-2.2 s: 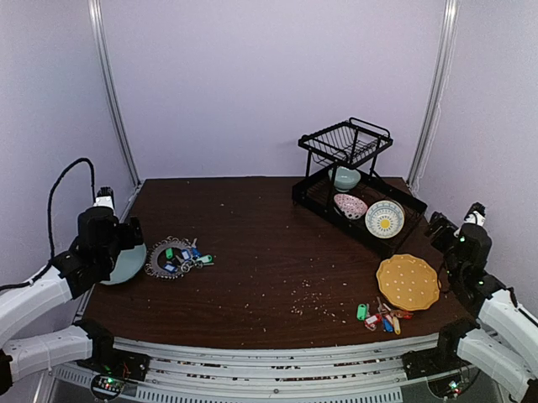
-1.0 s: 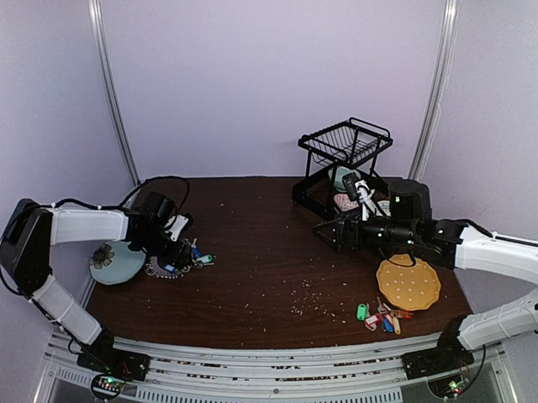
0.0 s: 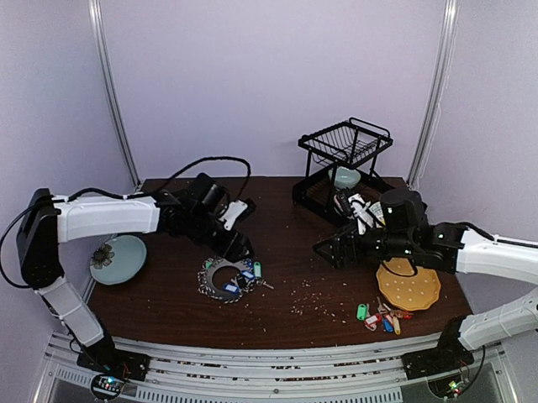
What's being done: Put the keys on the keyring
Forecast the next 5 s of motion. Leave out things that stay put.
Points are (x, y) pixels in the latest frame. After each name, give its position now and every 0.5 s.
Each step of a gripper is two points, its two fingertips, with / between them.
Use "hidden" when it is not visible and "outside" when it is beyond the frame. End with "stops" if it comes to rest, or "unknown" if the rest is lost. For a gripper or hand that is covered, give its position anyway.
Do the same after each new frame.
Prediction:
left gripper: (253, 254)/(245, 259) (206, 265)/(202, 275) (209, 274)/(205, 283) (218, 248)/(214, 256) (221, 222)/(219, 229) (224, 223)/(221, 229) (221, 221)/(218, 226) stops
right gripper: (314, 247)/(333, 265) (267, 250)/(282, 262) (244, 282)/(254, 291) (253, 299)/(266, 307) (263, 269)/(278, 274) (262, 280)/(271, 284) (262, 285)/(270, 289) (259, 287)/(266, 291) (255, 289)/(263, 293) (253, 293)/(261, 297) (250, 291)/(258, 295)

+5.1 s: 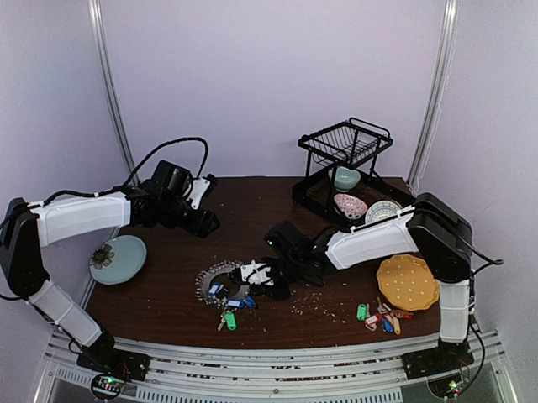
large metal keyring disc with tagged keys: (225, 287) (225, 287) (225, 287) (225, 287) (225, 287) (225, 287) (225, 287) (225, 287) (233, 286) (254, 264) (235, 250)
left gripper: (219, 222)/(217, 228) (219, 222)/(217, 228) (219, 223)/(217, 229) (218, 222)/(215, 228) (215, 220)/(213, 225) (215, 220)/(213, 225) (215, 221)/(213, 226) (215, 221)/(213, 226) (219, 218)/(217, 222) (227, 222)/(226, 230) (226, 224)/(225, 237)
right gripper: (250, 290)/(257, 295) (246, 289)/(254, 293) (244, 288)/(251, 292) (242, 286)/(249, 290) (244, 286)/(251, 291) (248, 289)/(254, 295) (247, 292)/(253, 297) (247, 291)/(251, 296) (246, 271)/(248, 274) (245, 236)/(246, 240) (240, 223)/(240, 226)

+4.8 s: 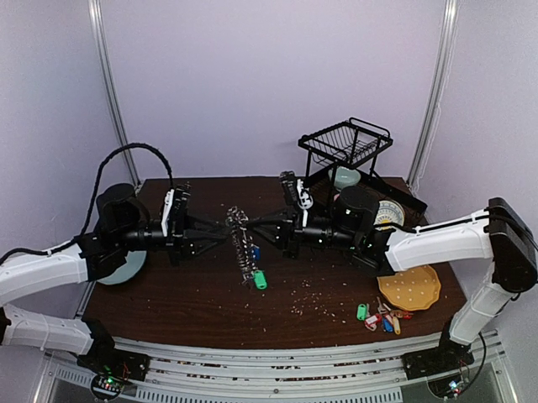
large metal keyring disc with tagged keys: (244, 247) (223, 255) (242, 256) (239, 250) (234, 259) (228, 265) (223, 269) (227, 272) (229, 270) (237, 252) (220, 264)
left gripper: (229, 226)/(227, 238) (222, 223)/(223, 236) (229, 225)/(227, 236) (229, 228)/(228, 234) (229, 230)/(228, 235) (224, 237)/(223, 242) (219, 243)/(219, 248) (220, 246)/(220, 249) (220, 245)/(220, 250) (213, 234)/(214, 252) (213, 228)/(214, 245)
right gripper: (245, 223)/(245, 227) (233, 222)/(234, 226) (231, 224)/(231, 227) (228, 224)/(228, 227) (226, 228)/(228, 232) (229, 234)/(231, 244) (228, 241)/(231, 255) (220, 239)/(222, 248) (220, 241)/(221, 245) (229, 219)/(230, 224) (222, 227)/(223, 231)

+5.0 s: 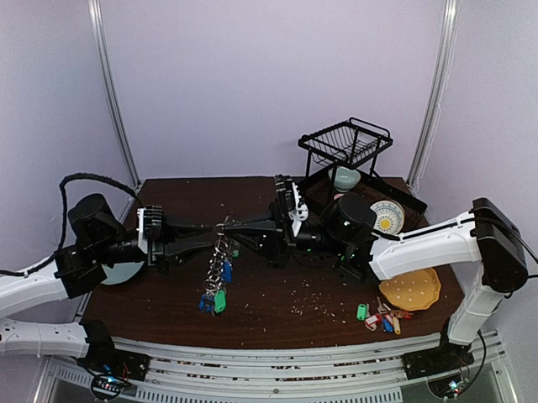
large metal keyring disc with tagged keys: (219, 264) (224, 265) (235, 254) (230, 258) (223, 265) (223, 265) (224, 266) (225, 271) (226, 274) (223, 271) (224, 268)
left gripper: (213, 228)/(214, 245) (216, 228)/(216, 241) (219, 232)/(222, 245) (224, 235)/(226, 247) (230, 238)/(230, 247) (224, 238)/(224, 245) (218, 238)/(218, 243) stops
right gripper: (222, 227)/(223, 231) (221, 236)/(222, 239) (225, 224)/(225, 228) (226, 228)/(227, 232) (227, 236)/(228, 240) (227, 236)/(228, 241) (227, 237)/(228, 243) (220, 237)/(222, 244) (215, 237)/(218, 245) (215, 240)/(217, 246) (221, 237)/(223, 241)

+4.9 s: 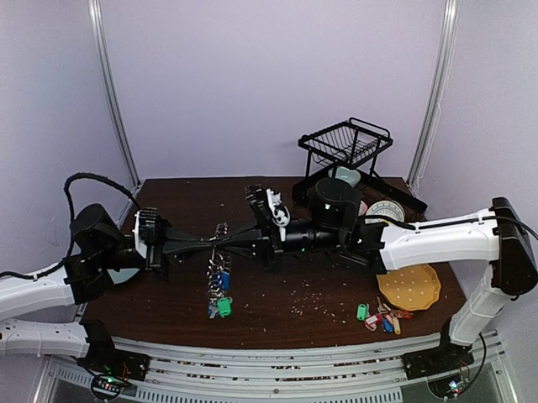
large metal keyring disc with tagged keys: (219, 269) (236, 264) (235, 267) (238, 258) (236, 267) (224, 293) (212, 289) (222, 281) (234, 273) (240, 275) (238, 279)
left gripper: (214, 241)/(214, 245) (222, 229)/(223, 245) (231, 237)/(231, 247) (231, 239)/(231, 246) (226, 242)/(226, 246) (212, 256)/(212, 260) (209, 257)/(209, 261) (215, 248)/(216, 256) (222, 239)/(225, 250) (230, 242)/(230, 256) (232, 247)/(231, 256)
right gripper: (214, 241)/(215, 245) (239, 231)/(240, 235) (237, 244)/(239, 248) (234, 241)/(236, 245) (230, 241)/(232, 245) (226, 254)/(227, 261) (210, 254)/(212, 263) (219, 249)/(221, 256) (229, 243)/(231, 248) stops

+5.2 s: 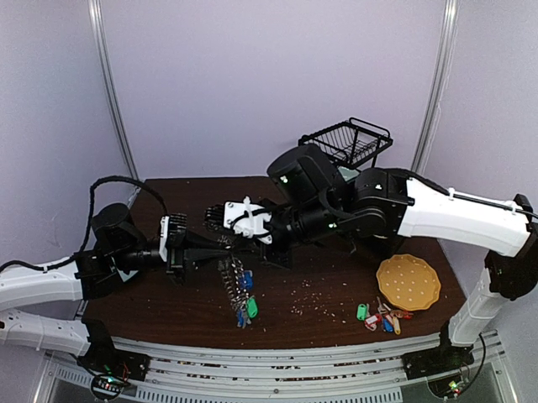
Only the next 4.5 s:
large metal keyring disc with tagged keys: (235, 280) (230, 289) (224, 298) (221, 301) (222, 300) (221, 301) (221, 302) (221, 298) (223, 297) (227, 298)
key with green tag: (362, 311) (362, 311) (362, 311) (362, 311) (362, 311) (362, 311) (362, 311) (362, 311) (348, 301) (318, 278)
left gripper: (231, 248)/(231, 254) (224, 258)/(224, 263) (217, 269)/(216, 273) (215, 275)/(214, 278) (216, 275)/(215, 278) (217, 275)/(216, 279) (217, 274)/(216, 278) (217, 273)/(216, 276) (219, 272)/(218, 276) (222, 273)/(221, 277)
right gripper: (230, 245)/(231, 250) (262, 238)/(265, 243) (294, 231)/(298, 237) (330, 261)/(337, 267) (352, 301)/(362, 306) (358, 314)/(368, 319) (362, 317)/(371, 323) (360, 317)/(368, 322) (346, 304)/(352, 307) (317, 274)/(321, 277)

